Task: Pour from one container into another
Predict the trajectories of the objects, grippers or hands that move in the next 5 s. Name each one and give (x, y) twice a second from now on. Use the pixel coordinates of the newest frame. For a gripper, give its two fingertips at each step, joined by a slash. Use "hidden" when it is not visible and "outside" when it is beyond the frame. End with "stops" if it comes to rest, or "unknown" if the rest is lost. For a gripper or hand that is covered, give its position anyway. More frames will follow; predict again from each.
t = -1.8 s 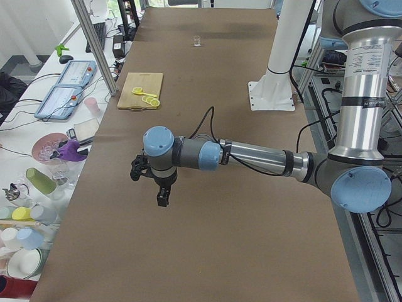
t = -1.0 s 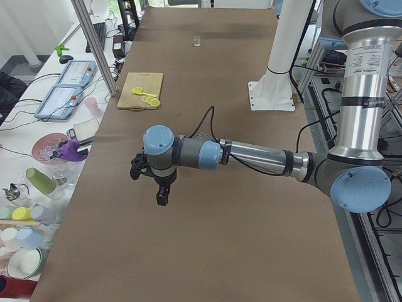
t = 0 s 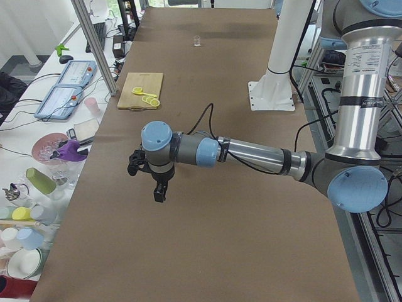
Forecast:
robot's left gripper: (163, 199)/(169, 178) (159, 193)/(165, 172) (155, 186)/(162, 166) (148, 178)/(156, 158) (139, 165)/(148, 146) (135, 142)/(143, 125) (137, 126)/(145, 111) (145, 113)/(152, 100) (157, 118)/(161, 105) (169, 130)/(173, 116) (173, 142)/(176, 127)
robot's right gripper: (213, 8)/(213, 3) (213, 8)/(213, 3) (213, 9)/(214, 3) (213, 9)/(214, 3) (213, 9)/(214, 3) (213, 9)/(213, 3) (213, 9)/(213, 3) (210, 8)/(211, 3) (209, 8)/(209, 3) (207, 8)/(207, 5) (206, 13)/(203, 9)

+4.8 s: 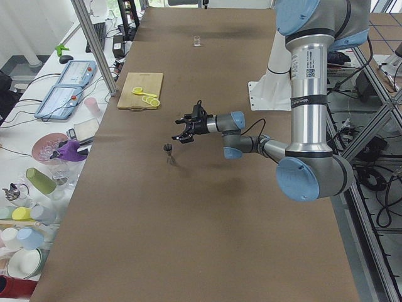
robot's left gripper: (172, 138)/(175, 123) (175, 149)/(177, 134) (175, 156)/(176, 141) (173, 158)/(174, 144) (172, 159)/(173, 144) (169, 159)/(170, 145) (168, 160)/(169, 146) stops
robot's right gripper: (206, 10)/(204, 6) (205, 19)/(200, 16) (202, 26)/(194, 22) (202, 30)/(193, 28) (201, 31)/(192, 29) (202, 33)/(192, 31) (201, 36)/(192, 33) (201, 38)/(192, 35) (201, 40)/(192, 37) (201, 42)/(192, 39) (199, 44)/(191, 41)

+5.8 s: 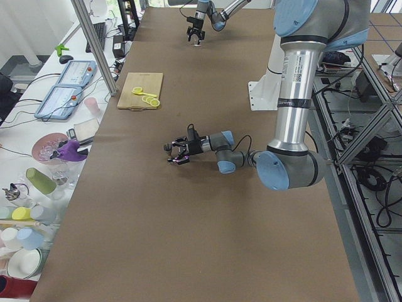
steel jigger: (169, 154) (169, 154) (169, 154) (169, 153) (169, 153) (169, 152) (169, 151) (168, 151) (168, 143) (171, 132) (174, 120)
robot's left gripper: (168, 160)/(168, 147) (168, 160)/(168, 147) (168, 161)/(168, 148) (168, 158)/(168, 153) (167, 157)/(167, 152) (167, 156)/(167, 151) (167, 156)/(167, 152) (167, 154)/(167, 151) (166, 147)/(166, 144) (167, 136)/(167, 133) (173, 124)/(173, 120)

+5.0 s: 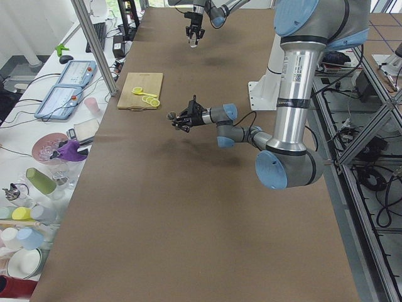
steel jigger: (173, 121) (177, 109) (181, 96) hidden hidden hidden hidden hidden hidden hidden hidden
small clear glass cup: (193, 42) (191, 44) (188, 47) (189, 48) (190, 50) (191, 51) (192, 50) (193, 50) (194, 49) hidden hidden
robot's left gripper: (172, 125)/(173, 121) (174, 111)/(175, 109) (179, 99)/(181, 97) (180, 92)/(183, 91) (175, 88)/(178, 88) (172, 85)/(175, 85) (176, 80)/(179, 80) (184, 75)/(187, 76) (188, 73)/(191, 73) (190, 71)/(193, 71) (191, 70)/(194, 70)
robot's right gripper: (196, 46)/(190, 44) (194, 50)/(188, 49) (190, 51)/(184, 50) (192, 54)/(185, 53) (194, 55)/(187, 53) (194, 56)/(188, 54) (195, 55)/(189, 53) (196, 54)/(190, 53) (198, 55)/(192, 54) stops

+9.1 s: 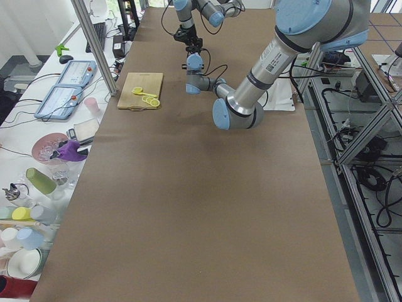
small clear glass cup: hidden hidden hidden hidden hidden hidden hidden (197, 45) (198, 39) (199, 33) (201, 28)
robot's right gripper: (200, 54)/(194, 52) (200, 54)/(194, 52) (200, 54)/(194, 52) (200, 54)/(194, 52) (200, 53)/(194, 52) (200, 52)/(194, 51) (200, 51)/(194, 51) (201, 49)/(195, 48) (200, 44)/(194, 43) (203, 36)/(197, 35) (205, 32)/(199, 32)

